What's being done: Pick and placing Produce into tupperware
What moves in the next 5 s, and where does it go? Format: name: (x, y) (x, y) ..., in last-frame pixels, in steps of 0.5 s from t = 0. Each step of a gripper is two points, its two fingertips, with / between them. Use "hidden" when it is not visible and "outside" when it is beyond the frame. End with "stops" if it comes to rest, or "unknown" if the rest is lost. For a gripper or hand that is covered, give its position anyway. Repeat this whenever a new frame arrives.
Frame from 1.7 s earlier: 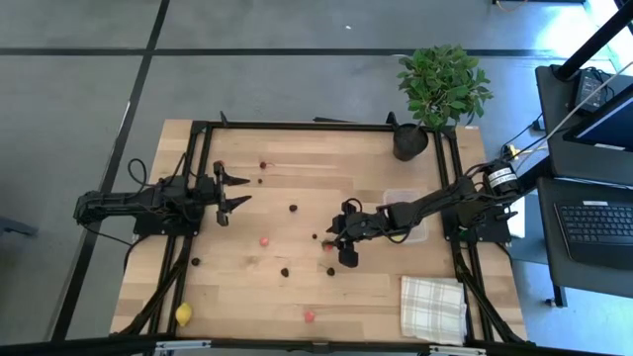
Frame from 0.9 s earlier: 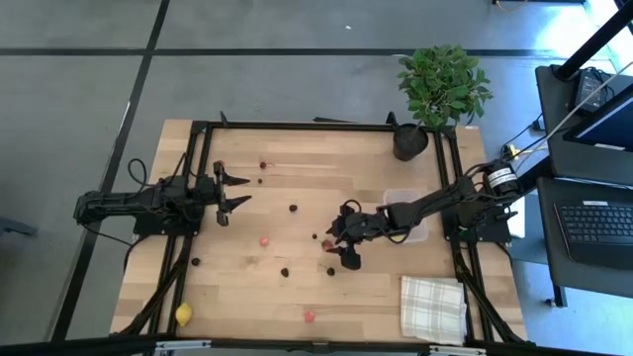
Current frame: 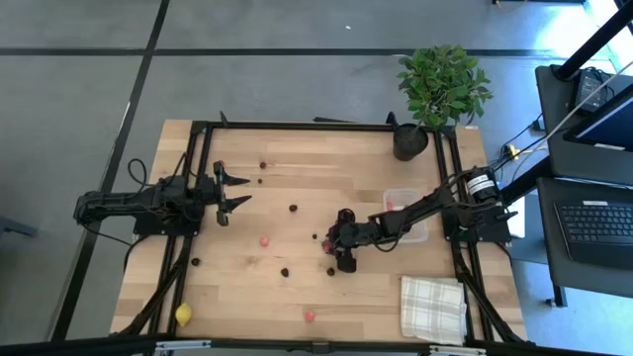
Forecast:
red strawberry: (327, 246) (327, 245) (329, 242) (340, 230) (398, 211) hidden hidden hidden hidden hidden hidden
robot's right gripper: (327, 254)/(327, 238) (327, 250)/(327, 241) (325, 250)/(326, 243) (341, 236)/(341, 228) (398, 215)/(402, 209) (404, 220)/(408, 215) (401, 224)/(405, 218) (401, 226)/(406, 219) (400, 229)/(407, 219) (400, 228)/(407, 218) (379, 229)/(384, 217)

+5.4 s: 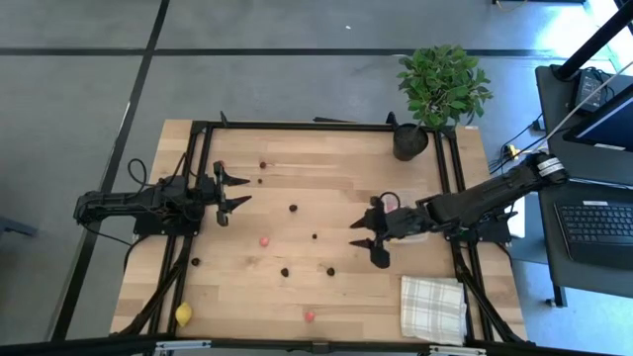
dark blackberry: (330, 271) (330, 271) (330, 271) (330, 271) (331, 270) (345, 254) hidden hidden hidden hidden hidden
robot's right gripper: (350, 243)/(351, 228) (336, 256)/(335, 242) (326, 280)/(323, 266) (330, 278)/(328, 264) (330, 274)/(329, 265) (337, 263)/(337, 255) (384, 219)/(387, 212) (403, 216)/(407, 209) (402, 218)/(406, 212) stops

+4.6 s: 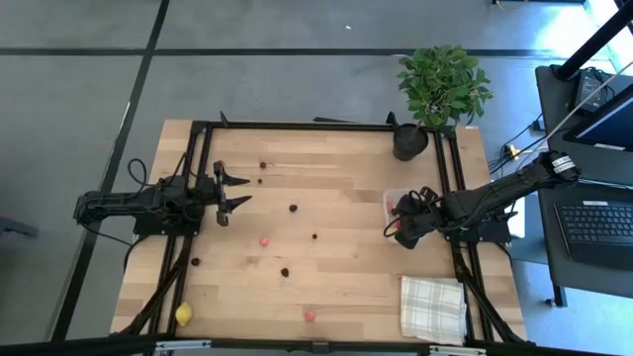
robot's right gripper: (400, 220)/(404, 213) (401, 220)/(405, 213) (363, 217)/(365, 208) (327, 233)/(329, 211) (308, 241)/(310, 221) (309, 240)/(312, 225) (311, 241)/(314, 226) (310, 243)/(313, 228) (316, 244)/(318, 229) (316, 242)/(318, 232) (317, 240)/(318, 234)

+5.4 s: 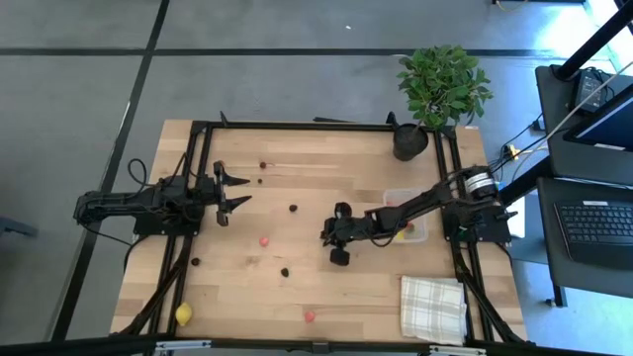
robot's right gripper: (322, 237)/(322, 234) (362, 220)/(363, 218) (395, 214)/(396, 212) (394, 215)/(397, 211) (394, 215)/(397, 211) (400, 217)/(402, 213) (400, 219)/(403, 215) (399, 221)/(404, 215) (397, 219)/(402, 211) (359, 224)/(362, 215) (335, 250)/(333, 238)

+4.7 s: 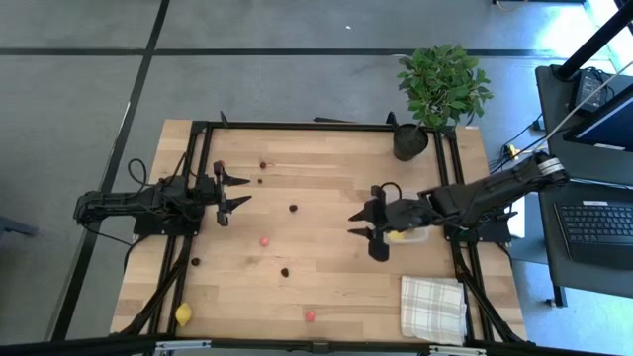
pink berry: (310, 316) (310, 316) (310, 316) (310, 316) (310, 316) (310, 316) (310, 316) (310, 316) (310, 316) (321, 298) hidden
robot's right gripper: (350, 232)/(350, 221) (324, 275)/(321, 264) (317, 302)/(311, 293) (319, 315)/(310, 300) (314, 317)/(305, 299) (310, 324)/(301, 307) (312, 325)/(303, 309) (311, 326)/(302, 310) (310, 321)/(306, 315) (318, 308)/(315, 303) (368, 243)/(368, 237)

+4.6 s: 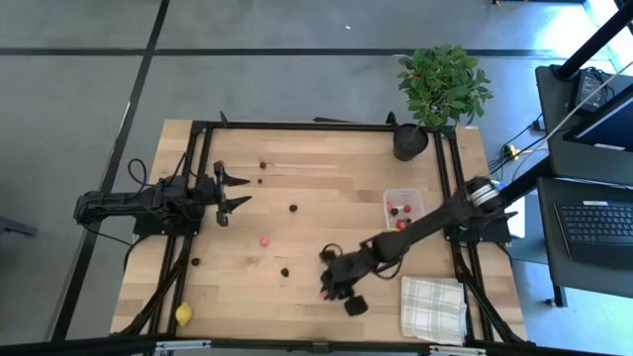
red strawberry: (401, 224) hidden hidden hidden hidden (401, 224) (401, 224) (398, 225) (385, 229) (367, 236) (349, 243)
dark blackberry: hidden hidden hidden hidden hidden (409, 227) (409, 227) (406, 229) (393, 233) (375, 240) (358, 246)
small dark blueberry: (408, 221) hidden hidden hidden hidden (408, 221) (408, 221) (404, 222) (391, 226) (373, 232) (355, 238)
pink berry: (324, 294) hidden hidden hidden hidden (402, 215) (402, 215) (398, 216) (384, 220) (366, 226) (347, 232)
clear plastic container: (405, 216) (405, 216) (405, 216) (405, 216) (405, 216) (405, 216) (405, 216) (402, 217) (388, 222) (368, 229) (349, 237)
robot's right gripper: (325, 299)/(322, 293) (380, 227)/(381, 221) (399, 207)/(401, 202) (403, 210)/(405, 206) (401, 213)/(406, 203) (402, 207)/(407, 196) (436, 206)/(442, 195) (428, 212)/(433, 201) (405, 216)/(409, 206) (384, 228)/(387, 217) (367, 240)/(368, 230)

